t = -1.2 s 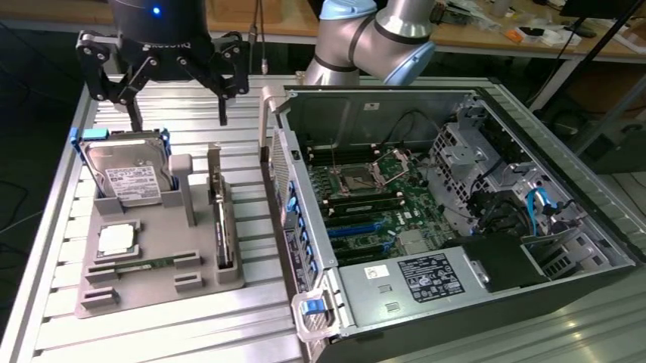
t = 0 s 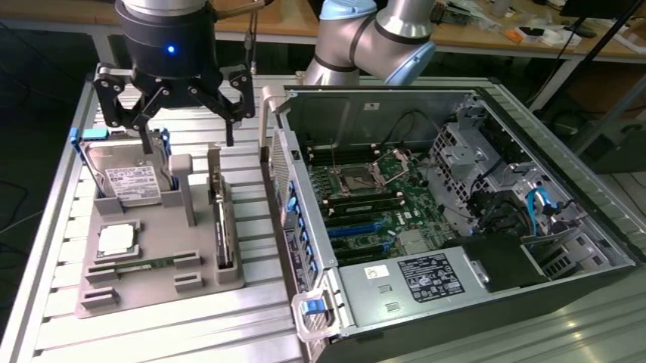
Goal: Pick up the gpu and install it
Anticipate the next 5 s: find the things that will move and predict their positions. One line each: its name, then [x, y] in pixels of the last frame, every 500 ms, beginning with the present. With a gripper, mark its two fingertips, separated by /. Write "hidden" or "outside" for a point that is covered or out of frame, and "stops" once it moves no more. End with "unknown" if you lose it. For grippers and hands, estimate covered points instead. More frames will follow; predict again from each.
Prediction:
gripper: [226, 142]/[154, 149] [228, 150]/[156, 158] [236, 158]/[166, 166] [243, 163]/[175, 172] [245, 168]/[178, 177] [246, 173]/[180, 182] [246, 177]/[182, 187] [247, 182]/[184, 192] [247, 186]/[185, 198] [247, 193]/[186, 204] [246, 199]/[186, 211]

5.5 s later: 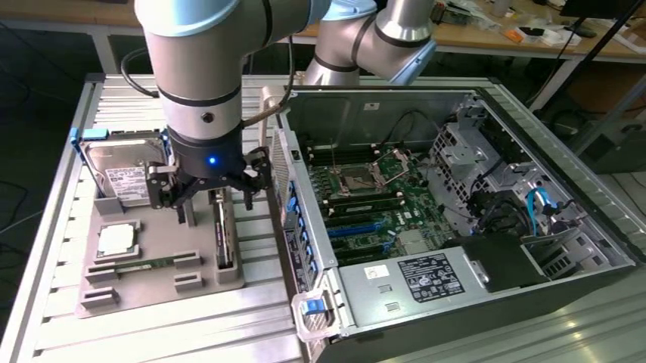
gripper: [247, 205]/[187, 217] [247, 210]/[188, 222] [247, 214]/[190, 226] [248, 217]/[191, 229] [248, 220]/[193, 232] [249, 223]/[193, 233] [249, 225]/[193, 233] [250, 225]/[194, 233] [249, 225]/[194, 233] [249, 225]/[194, 233] [244, 228]/[200, 234]

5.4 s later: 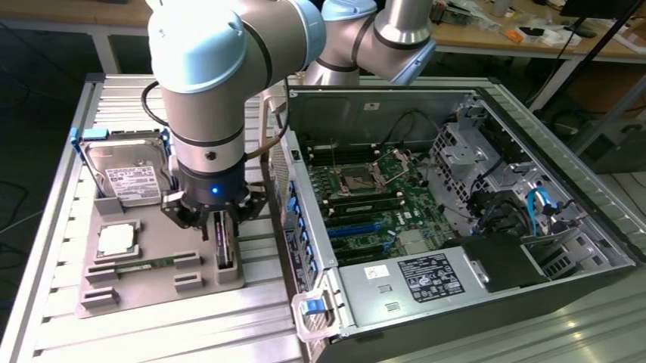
graphics card: [221, 218] [221, 218] [221, 218] [221, 217] [221, 215] [220, 211] [219, 207] [218, 201] [217, 196] [216, 189] [216, 183]
gripper: [239, 230]/[205, 234] [232, 232]/[214, 234] [229, 232]/[216, 234] [229, 232]/[216, 234] [229, 228]/[216, 230] [228, 224]/[215, 226] [228, 219]/[214, 221] [227, 214]/[214, 216] [227, 208]/[213, 210] [226, 202]/[212, 203] [226, 195]/[211, 197]

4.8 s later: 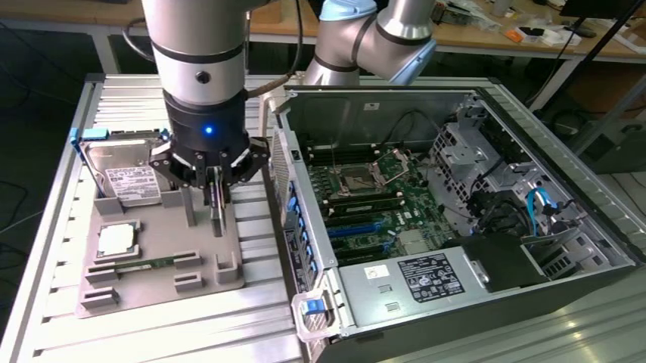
graphics card: [216, 186] [215, 180] [215, 175] [214, 170] [213, 164] [212, 153] [211, 140] [210, 123] [208, 105] [210, 94] [216, 88]
gripper: [226, 198]/[211, 200] [226, 192]/[211, 194] [225, 187]/[210, 189] [225, 182]/[209, 184] [224, 176]/[209, 178] [224, 166]/[207, 168] [222, 152]/[206, 154] [221, 137]/[204, 139] [220, 121]/[202, 122] [219, 108]/[200, 109] [226, 107]/[207, 108]

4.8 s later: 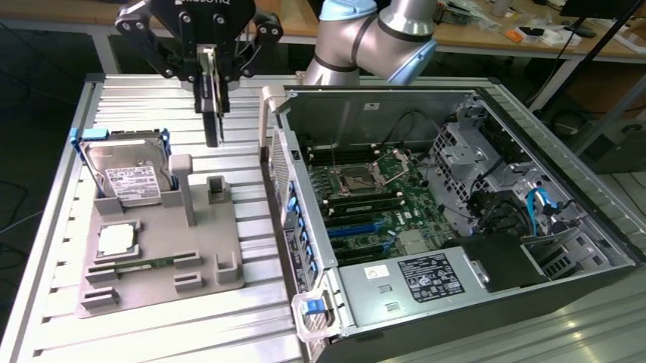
graphics card: [211, 89] [222, 87] [234, 87] [247, 86] [259, 86] [272, 86] [285, 86] [299, 86] [313, 86] [330, 86] [346, 87]
gripper: [222, 108]/[203, 108] [233, 106]/[214, 107] [242, 105]/[224, 106] [253, 105]/[235, 105] [265, 104]/[247, 105] [276, 103]/[259, 104] [289, 102]/[272, 103] [301, 102]/[285, 102] [316, 102]/[300, 102] [333, 101]/[317, 102] [349, 101]/[333, 101]

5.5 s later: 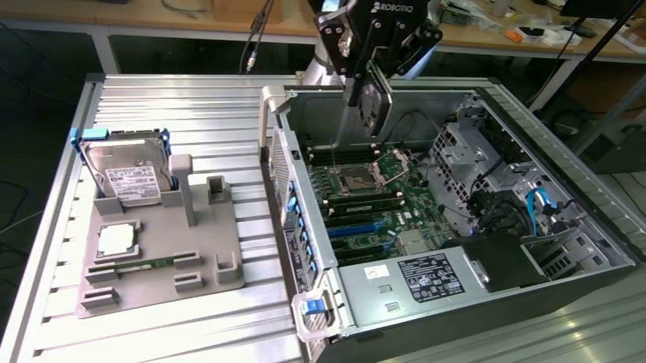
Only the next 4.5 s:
graphics card: [369, 88] [388, 88] [404, 89] [419, 90] [430, 90] [442, 91] [456, 92] [470, 92] [485, 92] [495, 93]
gripper: [365, 100]/[350, 101] [385, 100]/[370, 100] [399, 99]/[385, 100] [413, 99]/[400, 100] [426, 99]/[413, 99] [439, 98]/[427, 99] [452, 98]/[440, 99] [466, 98]/[455, 98] [480, 97]/[468, 98] [491, 97]/[480, 98]

